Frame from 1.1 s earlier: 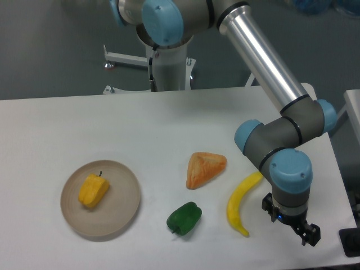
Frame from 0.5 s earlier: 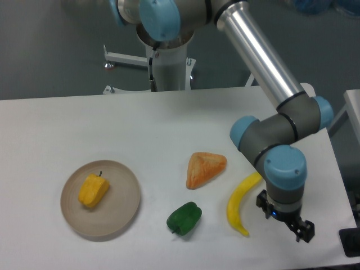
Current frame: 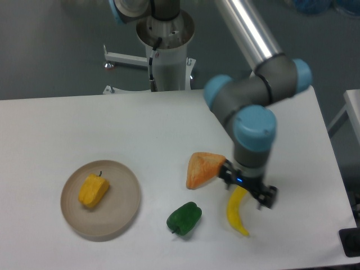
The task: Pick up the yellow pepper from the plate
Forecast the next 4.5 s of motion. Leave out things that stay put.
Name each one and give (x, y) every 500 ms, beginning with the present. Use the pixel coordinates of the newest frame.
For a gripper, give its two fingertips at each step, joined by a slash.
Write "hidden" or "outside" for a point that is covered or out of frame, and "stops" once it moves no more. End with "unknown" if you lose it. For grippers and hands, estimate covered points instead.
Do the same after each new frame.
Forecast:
yellow bell pepper: (93, 191) (93, 191) (93, 191) (93, 191) (93, 191) (96, 191) (107, 192) (119, 193) (153, 192) (200, 187)
gripper: (260, 203)/(231, 186) (176, 191)/(147, 177) (118, 185)/(89, 172) (103, 186)/(75, 173) (104, 186)/(77, 173) (104, 187)/(80, 175) (98, 185)/(87, 181) (103, 186)/(93, 180) (161, 190)/(151, 184) (222, 182)/(211, 175)

